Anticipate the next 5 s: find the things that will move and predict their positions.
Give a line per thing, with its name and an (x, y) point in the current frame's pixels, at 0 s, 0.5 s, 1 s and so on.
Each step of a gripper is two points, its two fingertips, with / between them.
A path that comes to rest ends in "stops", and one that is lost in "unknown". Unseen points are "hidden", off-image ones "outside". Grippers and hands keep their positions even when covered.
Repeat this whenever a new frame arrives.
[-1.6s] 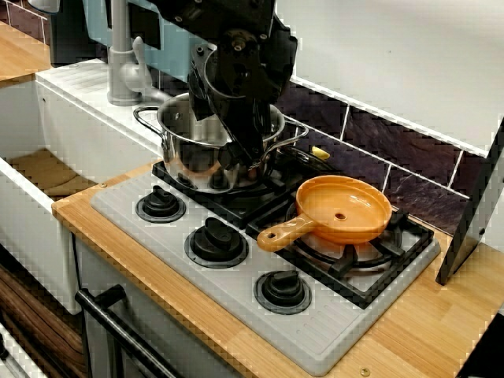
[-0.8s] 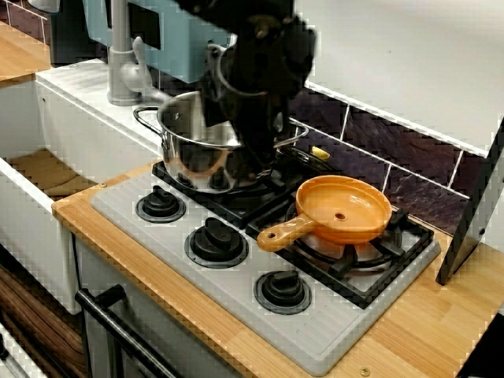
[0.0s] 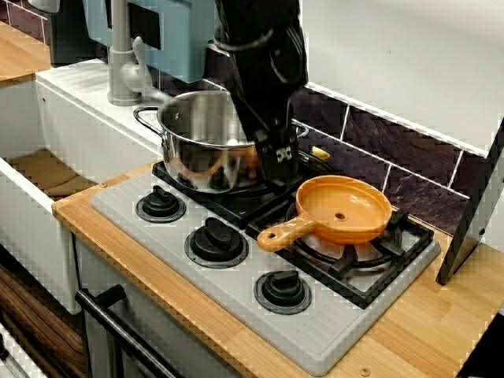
orange frying pan: (332, 213) (332, 213) (332, 213) (332, 213) (332, 213) (332, 213) (333, 208) (332, 194) (295, 125) (253, 68) (245, 68)
black robot gripper: (248, 139)/(276, 179) (250, 174)/(274, 216) (253, 195)/(276, 238) (261, 200)/(284, 241) (269, 217)/(291, 259) (273, 227)/(291, 262) (268, 220)/(283, 250) (259, 202)/(273, 230) (223, 135)/(237, 162) (187, 81)/(201, 106) (184, 81)/(197, 105)

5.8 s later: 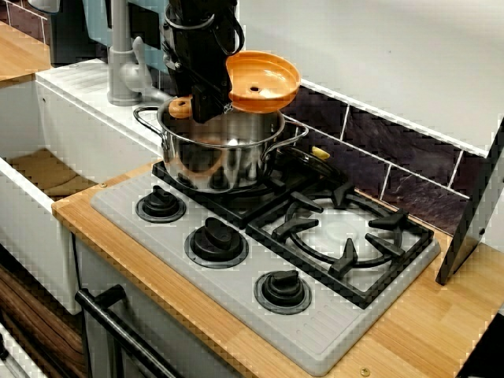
orange frying pan: (246, 85) (241, 98) (235, 102) (207, 144) stops
black robot gripper: (190, 98)/(202, 122) (184, 110)/(196, 135) (177, 114)/(189, 140) (168, 113)/(196, 143) (168, 108)/(197, 139) (169, 109)/(198, 139) (172, 109)/(201, 140) (178, 112)/(205, 141) (184, 114)/(209, 142) (189, 116)/(213, 143) (194, 120)/(213, 146)

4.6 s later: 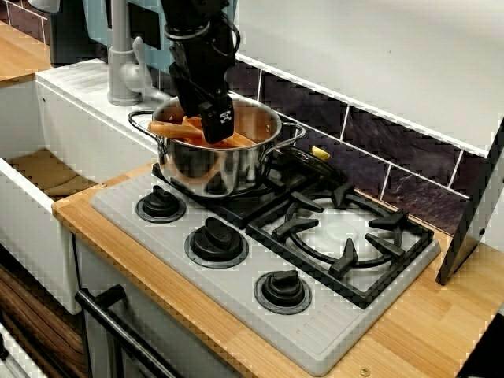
orange frying pan: (207, 142) (207, 141) (207, 142) (207, 140) (204, 132) (201, 124) (199, 109) (196, 93) (203, 78) (223, 64) (257, 81)
steel pot: (217, 145) (217, 145) (217, 145) (216, 144) (211, 141) (207, 138) stops
black robot gripper: (191, 117)/(214, 143) (194, 120)/(214, 147) (198, 122)/(217, 150) (200, 124)/(218, 152) (206, 127)/(220, 151) (211, 129)/(222, 149) (209, 116)/(219, 136) (206, 99)/(216, 119) (212, 85)/(223, 106) (236, 76)/(246, 96) (268, 96)/(278, 117)

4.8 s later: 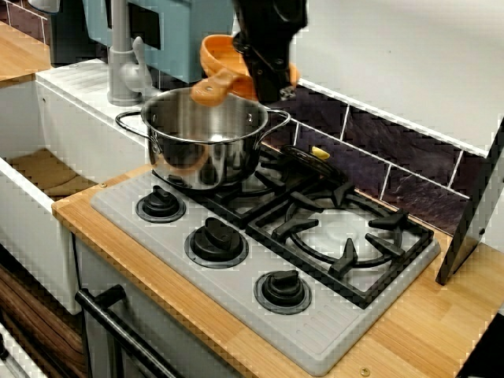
orange frying pan: (245, 69) (272, 99) (290, 134) (308, 168) (326, 203) (328, 211) (330, 218) stops
black robot gripper: (257, 83)/(267, 104) (283, 116)/(293, 137) (304, 157)/(314, 178) (324, 198)/(334, 219) (345, 239)/(355, 260) (348, 238)/(359, 262) (350, 238)/(364, 263) (338, 211)/(363, 250) (321, 169)/(348, 209) (292, 138)/(317, 177) (249, 112)/(274, 148)

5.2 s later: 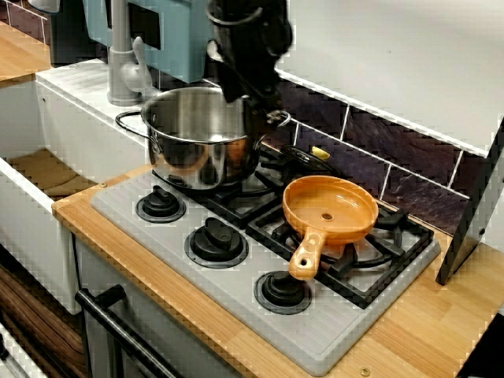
steel pot: (204, 137) (204, 137) (204, 137) (204, 137) (204, 137) (203, 136) (202, 134) (202, 132) (210, 136) (218, 138) (222, 139)
black robot gripper: (230, 102)/(255, 137) (209, 108)/(233, 144) (202, 118)/(225, 153) (207, 130)/(229, 165) (216, 144)/(235, 174) (218, 146)/(231, 168) (216, 138)/(226, 157) (218, 132)/(227, 150) (226, 136)/(237, 156) (234, 140)/(248, 161) (239, 138)/(257, 162)

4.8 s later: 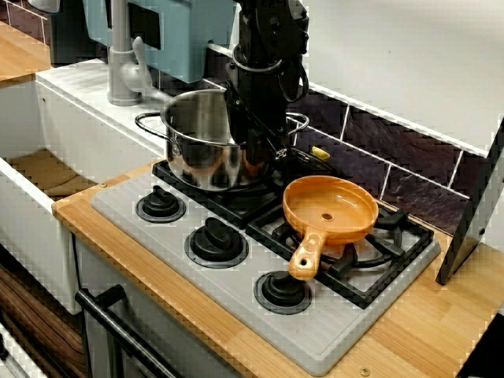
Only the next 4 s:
black robot gripper: (239, 143)/(255, 165) (240, 131)/(260, 159) (241, 120)/(265, 153) (252, 111)/(279, 147) (273, 117)/(309, 155) (279, 135)/(318, 168) (273, 149)/(317, 176) (268, 162)/(315, 183) (263, 176)/(314, 191)

